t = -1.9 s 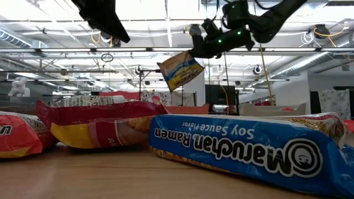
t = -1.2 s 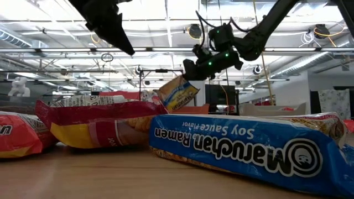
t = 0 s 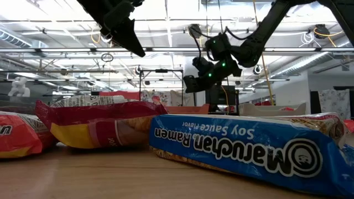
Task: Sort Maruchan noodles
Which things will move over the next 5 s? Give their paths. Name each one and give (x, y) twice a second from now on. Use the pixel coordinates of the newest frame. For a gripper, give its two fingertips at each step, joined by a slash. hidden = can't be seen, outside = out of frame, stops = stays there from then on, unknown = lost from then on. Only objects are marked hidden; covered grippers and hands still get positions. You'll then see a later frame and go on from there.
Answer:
maroon roast beef ramen packet: hidden hidden hidden hidden hidden hidden hidden (200, 120) (203, 111) (208, 84) (213, 57)
robot's left gripper: (143, 56)/(144, 56) (143, 57)/(144, 57) (143, 58)/(144, 57) (153, 49)/(153, 48) (153, 48)/(154, 48) (155, 49)/(156, 49) (155, 50)/(156, 49) (158, 69)/(159, 69) (161, 75)/(162, 74) (166, 69)/(166, 69) (170, 65)/(170, 65)
robot's right gripper: (188, 91)/(193, 91) (193, 73)/(196, 73) (211, 80)/(212, 82) (230, 100)/(229, 103) (233, 109)/(232, 111) (230, 135)/(229, 133) (225, 133)/(225, 133) (223, 127)/(223, 127) (227, 106)/(227, 106) (218, 69)/(218, 69) (226, 24)/(226, 24)

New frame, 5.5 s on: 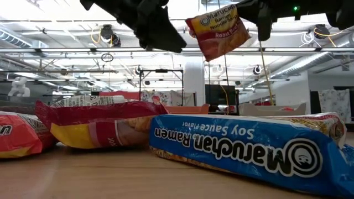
maroon roast beef ramen packet: (218, 32) (218, 31) (217, 25) (217, 33) (221, 29) (219, 31) (217, 35) (198, 37) (151, 41) (92, 53) (39, 63)
robot's left gripper: (180, 51)/(184, 46) (183, 41)/(189, 37) (190, 29)/(196, 22) (192, 29)/(196, 19) (192, 28)/(199, 19) (204, 33)/(215, 26) (205, 34)/(214, 29) (206, 34)/(212, 31) (162, 32)/(165, 29) (95, 43)/(97, 40) (26, 54)/(19, 49)
robot's right gripper: (230, 11)/(230, 11) (227, 10)/(227, 10) (223, 16)/(223, 16) (225, 19)/(225, 19) (225, 13)/(225, 13) (224, 10)/(224, 10) (223, 11)/(223, 11) (223, 12)/(223, 12) (231, 11)/(233, 10) (236, 6)/(238, 5) (237, 1)/(239, 0)

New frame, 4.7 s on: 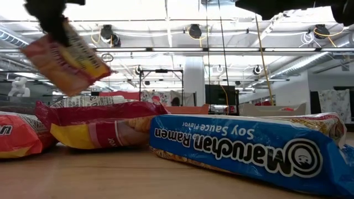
maroon roast beef ramen packet: (66, 59) (20, 66) (0, 61) (0, 67) (2, 73) (7, 78) (17, 95) stops
robot's left gripper: (71, 50)/(70, 47) (2, 52)/outside outside outside outside (29, 62)/(9, 62) (39, 62)/(32, 65) (100, 39)/(104, 36) (113, 39)/(117, 37) (125, 51)/(127, 46) (127, 52)/(129, 47)
robot's right gripper: (236, 4)/(238, 3) (237, 1)/(239, 0) (237, 1)/(239, 0) (237, 1)/(239, 0) (237, 1)/(239, 0) (237, 1)/(239, 0) (237, 2)/(239, 1) outside (237, 6)/(237, 8) (270, 46)/(265, 50) (317, 95)/(306, 97)

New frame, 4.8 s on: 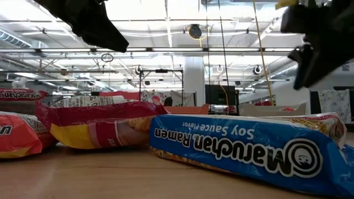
orange chicken ramen packet: hidden hidden hidden hidden hidden (224, 78) (207, 54) (205, 52) (206, 60) (212, 66) (213, 73)
robot's left gripper: (126, 51)/(128, 46) (127, 57)/(129, 53) (134, 66)/(138, 61) (138, 68)/(142, 63) (143, 66)/(149, 61) (145, 65)/(151, 58) (156, 46)/(163, 35) (163, 60)/(170, 52) (176, 77)/(189, 67) (191, 79)/(207, 72) (192, 76)/(207, 68)
robot's right gripper: (306, 83)/(298, 86) (328, 108)/(312, 108) (336, 131)/(317, 127) (314, 130)/(310, 129) (259, 96)/(259, 96) (220, 46)/(220, 46) (210, 21)/(210, 21) (207, 27)/(207, 27) (207, 35)/(207, 35) (206, 42)/(206, 42) (212, 50)/(212, 50)

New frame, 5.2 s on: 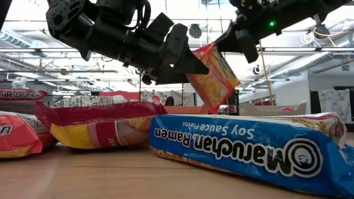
orange chicken ramen packet: (212, 77) (205, 74) (203, 75) (202, 68) (198, 40) (199, 17) (205, 10) (210, 2) (212, 0) (212, 1) (214, 5)
robot's left gripper: (191, 79)/(207, 71) (192, 77)/(207, 69) (195, 74)/(205, 68) (197, 68)/(203, 65) (193, 35)/(198, 29) (193, 1)/outside outside outside outside outside (191, 6)/outside
robot's right gripper: (210, 49)/(210, 49) (205, 44)/(205, 44) (206, 48)/(206, 48) (208, 44)/(208, 44) (228, 20)/(228, 22) outside/(239, 8) outside/(234, 9) outside/(224, 1) outside outside outside

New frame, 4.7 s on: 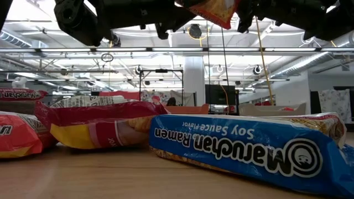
orange chicken ramen packet: (212, 1) (216, 8) (218, 28) (226, 59) (238, 64) (240, 51) (241, 38) (256, 57) (262, 78) (264, 88) (265, 94)
robot's left gripper: (202, 8)/outside (178, 12)/outside (173, 35)/(187, 23) (172, 27)/(185, 11) (171, 25)/(184, 7) (171, 23)/(183, 4) (171, 23)/(183, 4) (174, 15)/outside (174, 11)/outside (174, 11)/outside (176, 3)/outside
robot's right gripper: outside outside/(230, 1) (224, 18)/(226, 21) (228, 48)/(231, 51) (239, 53)/(242, 56) (240, 53)/(242, 56) (245, 27)/(247, 32) (258, 45)/(262, 48) (263, 62)/(267, 65) (264, 77)/(268, 80) (264, 81)/(270, 84)

